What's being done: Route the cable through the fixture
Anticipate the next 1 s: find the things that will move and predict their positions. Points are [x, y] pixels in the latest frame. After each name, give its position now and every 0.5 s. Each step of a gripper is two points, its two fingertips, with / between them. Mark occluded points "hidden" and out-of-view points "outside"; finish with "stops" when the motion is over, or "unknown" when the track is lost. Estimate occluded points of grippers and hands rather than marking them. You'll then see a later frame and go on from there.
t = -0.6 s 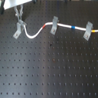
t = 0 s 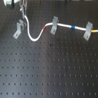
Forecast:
robot gripper: [23, 18]/[25, 17] [20, 14]/[22, 13] [18, 14]/[20, 13]

